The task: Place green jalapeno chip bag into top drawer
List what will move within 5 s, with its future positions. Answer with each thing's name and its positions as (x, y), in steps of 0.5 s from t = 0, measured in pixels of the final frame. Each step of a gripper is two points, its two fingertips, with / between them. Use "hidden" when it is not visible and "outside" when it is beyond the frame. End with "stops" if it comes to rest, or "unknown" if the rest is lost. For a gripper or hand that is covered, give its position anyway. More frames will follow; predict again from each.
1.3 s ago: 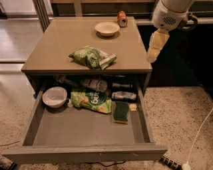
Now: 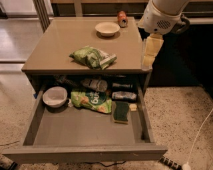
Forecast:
robot gripper with yellow fingers: (145, 69)/(138, 26) (141, 67)/(135, 24) (127, 59)/(124, 22) (118, 55)/(116, 22) (116, 55)/(115, 23) (113, 57)/(112, 24) (111, 59)/(110, 25) (108, 62)/(108, 28) (103, 68)/(103, 32) (101, 68)/(101, 32) (94, 64)/(95, 30)

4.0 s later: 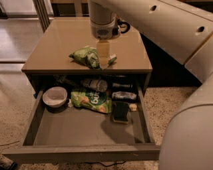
robot gripper with yellow fingers: (103, 68)/(103, 32) (101, 68)/(101, 32) (94, 64)/(95, 30) (94, 64)/(94, 30) (94, 64)/(94, 30) (94, 63)/(95, 30) (94, 63)/(96, 31) (93, 64)/(95, 32) (92, 66)/(94, 34) (92, 68)/(94, 36) (92, 68)/(94, 37)

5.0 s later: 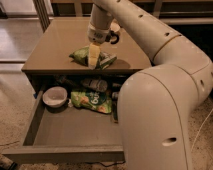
green jalapeno chip bag: (93, 58) (93, 58) (93, 58) (93, 58) (93, 57) (93, 56) (93, 55) (93, 55) (95, 53) (99, 50) (105, 48)
robot gripper with yellow fingers: (92, 68)/(94, 37) (91, 68)/(93, 37) (90, 68)/(93, 37) (89, 68)/(92, 38) (89, 65)/(91, 46) (89, 62)/(91, 53) (89, 61)/(91, 54) (89, 61)/(91, 54) (91, 58)/(92, 51) (95, 55)/(96, 48) (101, 54)/(102, 46)

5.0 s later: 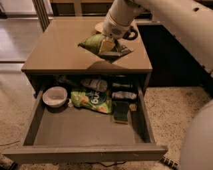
green jalapeno chip bag: (105, 48) (108, 56) (111, 63) (112, 68) (116, 70) (116, 79) (117, 89) (118, 98) (117, 102) (116, 114) (114, 126)
robot gripper with yellow fingers: (101, 54)/(102, 46) (104, 62)/(104, 54) (107, 70)/(107, 61) (109, 76)/(109, 66) (111, 78)/(111, 68) (111, 87)/(111, 77) (111, 97)/(111, 87) (111, 105)/(110, 95) (110, 109)/(110, 99) (109, 122)/(109, 112) (109, 133)/(108, 124)

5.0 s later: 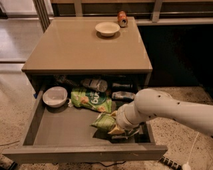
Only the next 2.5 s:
green jalapeno chip bag: (114, 126) (114, 127) (114, 128) (114, 129) (114, 131) (115, 132)
grey drawer: (89, 122) (89, 122) (89, 122) (89, 122) (88, 124) (88, 126)
robot gripper with yellow fingers: (109, 133)/(108, 124) (108, 135)/(108, 125) (108, 136)/(107, 126) (108, 137)/(107, 127) (110, 144)/(109, 119) (112, 151)/(111, 111)

